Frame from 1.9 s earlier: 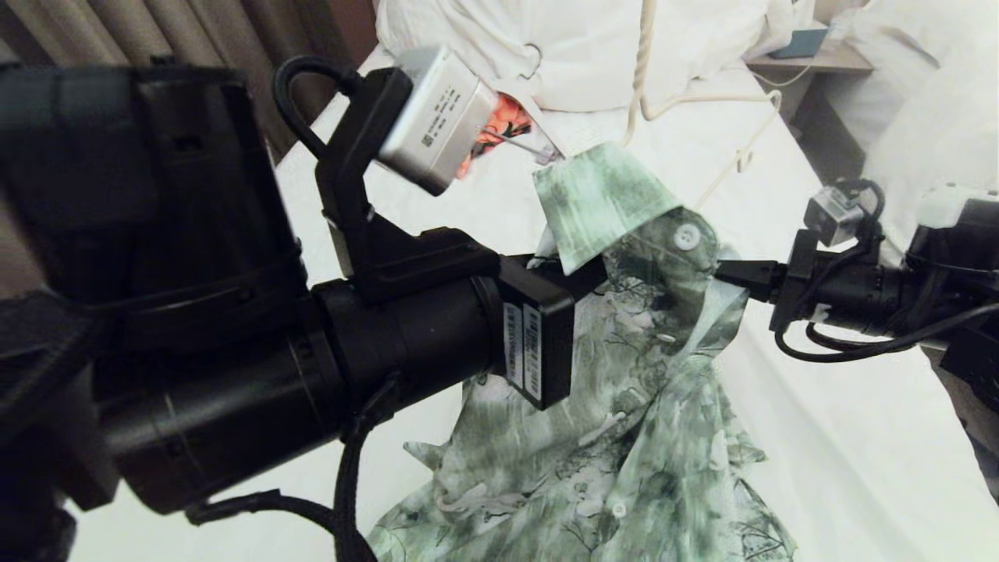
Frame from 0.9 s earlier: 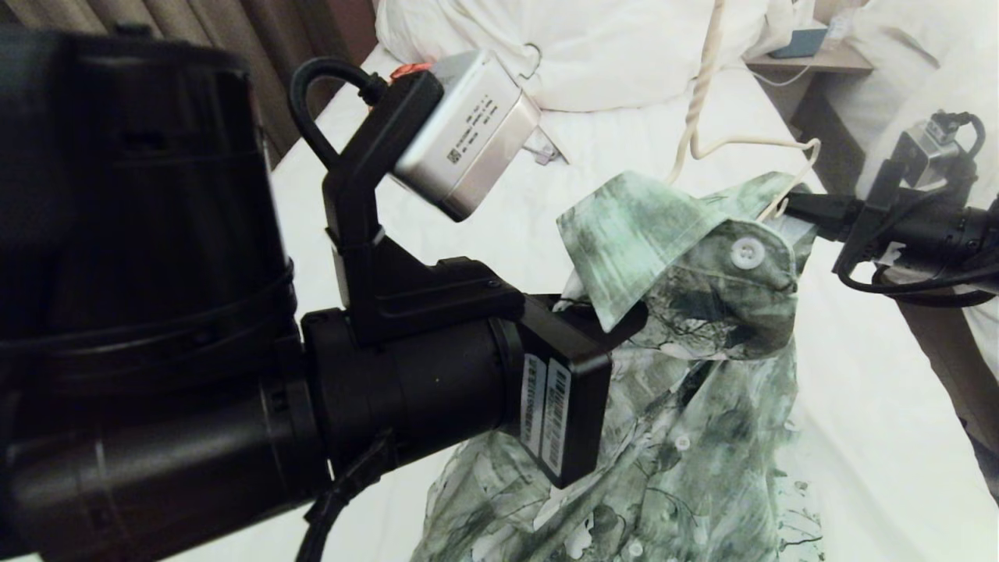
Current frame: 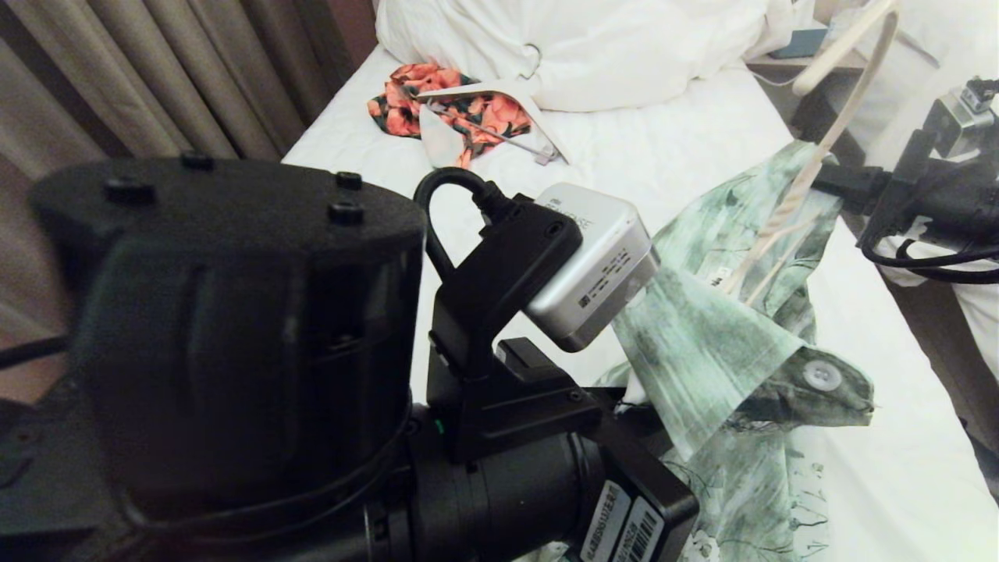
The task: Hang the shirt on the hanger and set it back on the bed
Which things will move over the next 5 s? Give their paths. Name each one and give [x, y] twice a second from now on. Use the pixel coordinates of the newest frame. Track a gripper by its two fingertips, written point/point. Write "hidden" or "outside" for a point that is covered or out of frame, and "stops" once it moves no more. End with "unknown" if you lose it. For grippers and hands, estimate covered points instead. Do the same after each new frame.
green floral shirt: [718, 398] [729, 389] [739, 381] [746, 363] [748, 334] [742, 299] [741, 258] [741, 250] [705, 245] [679, 242] [682, 239]
thin cream hanger: [765, 226] [774, 229] [782, 230] [786, 213] [777, 183] [733, 136] [702, 97] [699, 82] [697, 57] [693, 39] [693, 39]
robot's left gripper: [685, 413]/[693, 420] [701, 436]/[709, 443] [688, 416]/[697, 423] [711, 406]/[720, 412] [735, 346]/[744, 350] [702, 280]/[711, 283] [664, 232]/[672, 233] [661, 218]/[669, 219] [670, 205]/[680, 206] [660, 162]/[670, 162] [661, 166]/[671, 167]
robot's right gripper: [774, 175]/[773, 176] [759, 160]/[759, 161] [769, 149]/[769, 151] [749, 128]/[749, 130] [751, 134]/[750, 137] [819, 124]/[817, 127] [926, 77]/[922, 80] [888, 131]/[885, 134] [849, 116]/[810, 153] [902, 39]/[794, 153] outside/[843, 93]

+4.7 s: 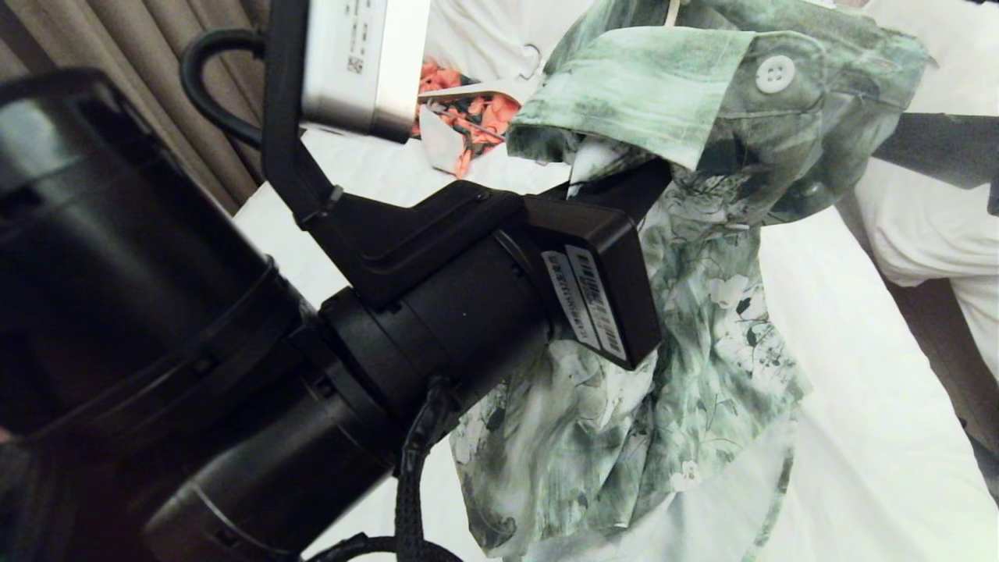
green floral shirt: [679, 242] [683, 238] [680, 241] [713, 219] [740, 211] [751, 211] [763, 222] [789, 251] [796, 258] [796, 260] [798, 268]
thin cream hanger: [692, 39] [694, 39] [692, 35] [745, 15] [784, 22] [798, 33] [804, 54] [815, 92] [821, 104] [822, 106] [827, 115]
robot's left gripper: [661, 165]/[671, 165] [662, 166]/[671, 167] [661, 163]/[671, 163] [731, 126]/[746, 124] [781, 154]/[799, 153] [775, 155]/[792, 155] [783, 170]/[800, 171] [808, 232]/[823, 235] [811, 243]/[826, 245] stops
robot's right gripper: outside/[814, 126] outside/[854, 79] outside/[825, 117] outside/[805, 181] [859, 58]/[810, 217] [978, 79]/[895, 210] outside outside outside outside outside

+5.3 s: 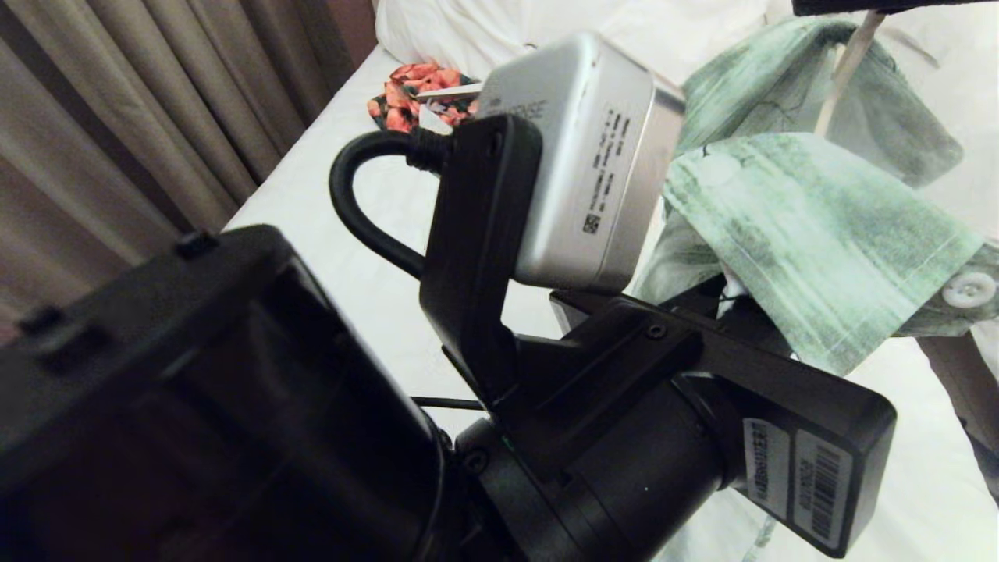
green floral shirt: [799, 273] [801, 278] [804, 283] [782, 272] [759, 265] [741, 268] [713, 271] [686, 261] [680, 240] [675, 219] [672, 200]
thin cream hanger: [830, 122] [836, 131] [842, 139] [831, 113] [817, 93] [808, 82] [789, 57] [755, 38] [744, 33] [734, 27] [725, 22]
robot's left gripper: [810, 264]/[825, 268] [797, 278]/[811, 282] [739, 269]/[837, 295] [673, 210]/[880, 242] [667, 211]/[941, 275] [598, 147]/[758, 157] [473, 52]/[475, 52] [422, 40]/[423, 40] outside outside outside

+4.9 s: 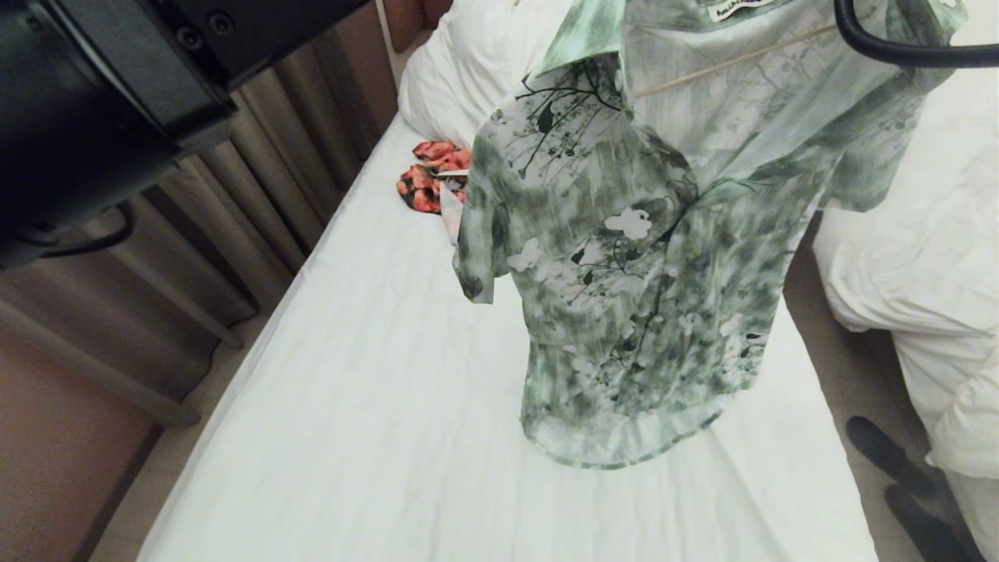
green floral shirt: [671, 203] [673, 191] [674, 180] [682, 173] [695, 169] [704, 169] [694, 173] [679, 177] [662, 183] [643, 189] [629, 194]
thin cream hanger: [726, 23] [723, 16] [719, 9] [723, 6] [732, 5] [740, 6] [720, 17] [694, 31] [669, 44] [651, 53] [636, 57]
robot's left gripper: outside [392, 9]/[394, 8] [396, 13]/[398, 12] [401, 19]/[403, 18] [397, 12]/[399, 11] [402, 10]/[403, 9] [444, 34]/[446, 33] [520, 130]/[544, 126] [508, 149]/[588, 141] [502, 144]/[602, 130] [486, 136]/[584, 119]

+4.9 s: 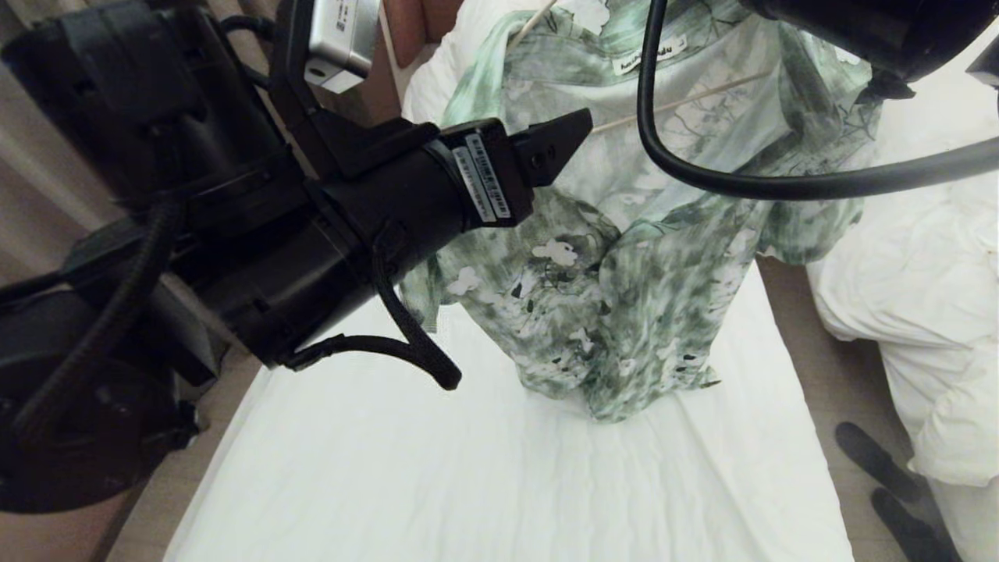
green floral shirt: [632, 194] [620, 195] [620, 197] [639, 182] [648, 184] [653, 190] [659, 195] [682, 201] [701, 214] [679, 231] [640, 284]
thin cream hanger: [640, 56] [628, 60] [629, 66] [658, 76] [665, 80] [666, 83] [668, 86] [676, 88] [676, 96] [642, 109] [590, 151]
robot's left gripper: [491, 142]/[595, 127] [501, 127]/[550, 118] [500, 108]/[502, 108] [463, 117]/[465, 117] [462, 147]/[463, 147] [490, 178]/[491, 178] [457, 173]/[458, 173] [458, 185]/[469, 186] [439, 178]/[487, 184] [494, 186]/[495, 186] [492, 184]/[493, 184]
robot's right gripper: outside outside outside outside outside outside outside outside outside outside [590, 63]/[593, 64]

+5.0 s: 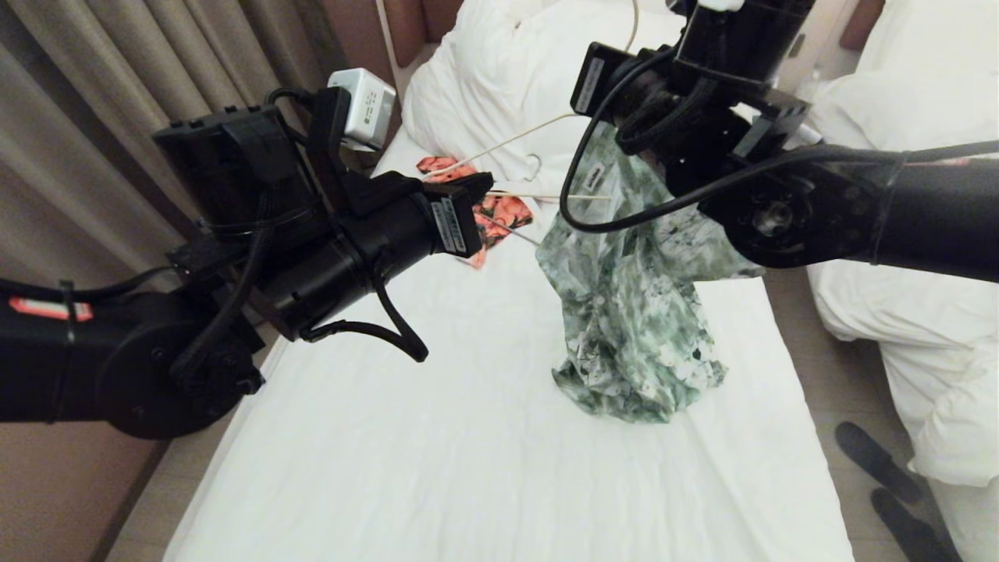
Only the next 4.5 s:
green floral shirt: [640, 284] [615, 342] [623, 361] stops
thin cream hanger: [590, 151] [569, 213] [562, 242] [598, 298] [629, 342] [637, 368] [631, 376] stops
robot's left gripper: [492, 184]/[493, 184] [489, 179]/[490, 179] [489, 174]/[491, 175] [462, 143]/[463, 144] [439, 122]/[441, 122] [434, 115]/[435, 115] [424, 109]/[425, 109] [372, 97]/[373, 97] [214, 180]/[216, 180] outside
robot's right gripper: [590, 63]/[593, 64] [559, 166]/[562, 168] [565, 193]/[567, 195] [587, 241]/[590, 242] [609, 298]/[611, 298] [614, 322]/[621, 323] [600, 322]/[638, 325] [639, 310]/[640, 310] [733, 316]/[735, 316] [949, 330]/[952, 330]

